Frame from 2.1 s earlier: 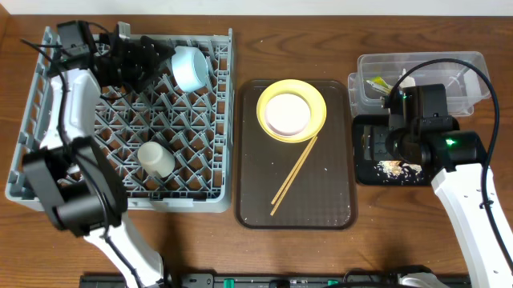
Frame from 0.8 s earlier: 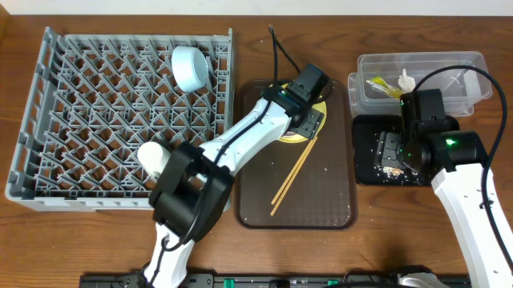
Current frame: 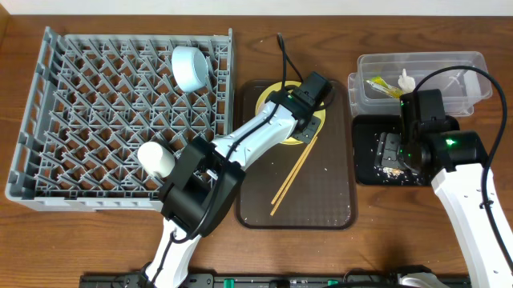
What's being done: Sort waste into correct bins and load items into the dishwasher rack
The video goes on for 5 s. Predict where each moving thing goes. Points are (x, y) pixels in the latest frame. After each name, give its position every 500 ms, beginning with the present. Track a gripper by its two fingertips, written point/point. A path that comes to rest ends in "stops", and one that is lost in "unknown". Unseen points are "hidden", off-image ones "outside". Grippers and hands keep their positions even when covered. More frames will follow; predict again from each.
white bowl: hidden hidden hidden hidden hidden (196, 111) (189, 116) (185, 122) (182, 132) (181, 133) hidden
robot's left gripper: (298, 128)/(299, 128) (297, 123)/(298, 124) (271, 95)/(272, 95) (203, 81)/(204, 81) (194, 91)/(194, 90) (195, 98)/(195, 97) (185, 99)/(185, 99) (177, 109)/(179, 104) (169, 125)/(182, 107) (151, 103)/(175, 90) (224, 115)/(256, 122)

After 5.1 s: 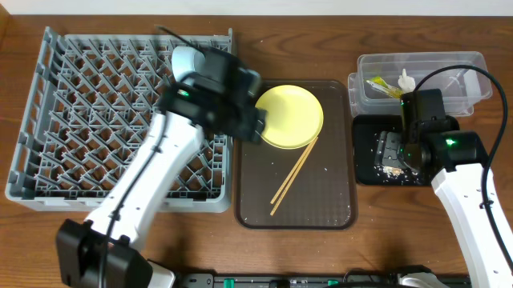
yellow plate: (288, 117) (288, 117) (288, 117) (288, 117) (288, 117) (288, 117) (284, 115) (280, 112) stops
wooden chopstick: (293, 170) (293, 170) (293, 170) (293, 170) (293, 170) (291, 162) (289, 153) (288, 145) (277, 133) (232, 109) (222, 111)
robot's left gripper: (234, 121)/(266, 131) (257, 159)/(285, 175) (260, 161)/(285, 177) (265, 165)/(289, 181) (266, 164)/(290, 180) (271, 171)/(282, 178) (278, 176)/(279, 178) (273, 183)/(274, 183) (263, 151)/(264, 151) (218, 129)/(220, 129) (211, 133)/(221, 135)

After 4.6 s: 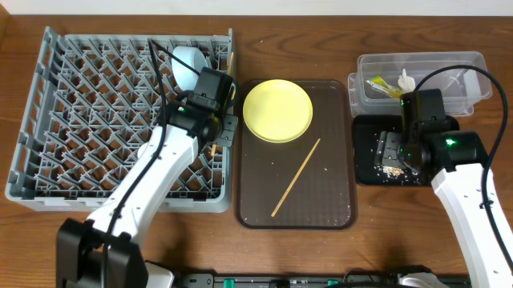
wooden chopstick: (223, 104) (222, 113) (222, 118) stops
wooden chopstick: (296, 178) (296, 178) (296, 178) (296, 178) (296, 178) (297, 179) (297, 181) (268, 152) (222, 106) (220, 110) (217, 122)
robot's left gripper: (217, 128)/(218, 128) (208, 132)/(222, 134) (229, 126)/(243, 129) (284, 161)/(298, 170) (290, 179)/(302, 189) (294, 183)/(297, 185) (295, 184)/(296, 185) (284, 160)/(284, 160) (219, 115)/(220, 115) (217, 117)/(220, 118) (210, 112)/(223, 114)

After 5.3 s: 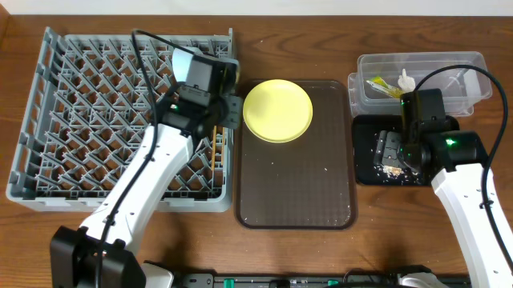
yellow plate: (277, 110) (277, 110) (277, 110) (277, 112) (273, 122) (276, 118) (263, 78) (245, 89) (226, 99) (221, 102) (221, 102)
robot's left gripper: (225, 103)/(238, 106) (275, 125)/(290, 133) (280, 135)/(293, 145) (279, 136)/(289, 144) (300, 151)/(300, 151) (306, 141)/(307, 142) (280, 98)/(281, 99) (232, 81)/(232, 80) (217, 88)/(221, 84) (194, 95)/(212, 85) (138, 155)/(172, 142)
robot's right gripper: (384, 150)/(420, 157) (384, 151)/(420, 158) (384, 151)/(420, 158) (384, 151)/(420, 158) (385, 152)/(420, 160) (385, 152)/(420, 160) (385, 152)/(420, 160) (385, 152)/(420, 160) (385, 152)/(420, 160) (381, 132)/(419, 141) (358, 133)/(399, 132)

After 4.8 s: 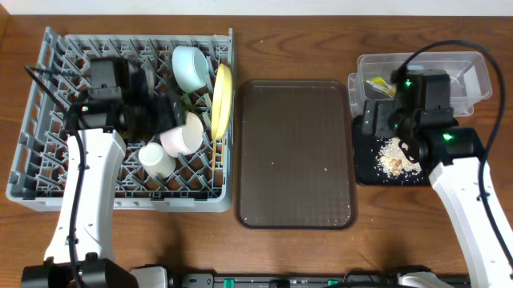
robot's left gripper: (152, 128)/(183, 115) (130, 169)/(165, 156) (131, 177)/(171, 168) (126, 179)/(171, 170) stops
robot's right gripper: (366, 110)/(407, 111) (356, 147)/(396, 149) (371, 152)/(415, 154) (375, 156)/(420, 158) (375, 156)/(420, 158) (376, 158)/(421, 160) (379, 169)/(422, 170) (379, 158)/(424, 156) (371, 165)/(414, 163) stops

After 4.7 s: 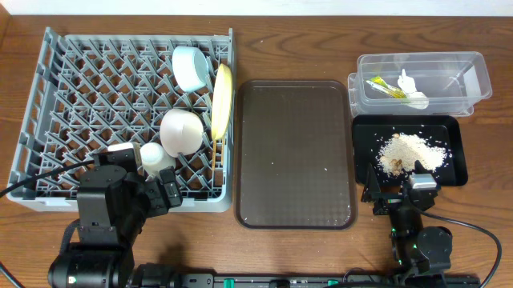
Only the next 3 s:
robot's left gripper: (126, 179)/(172, 170) (124, 189)/(169, 180) (138, 181)/(178, 174) (138, 165)/(180, 162) stops

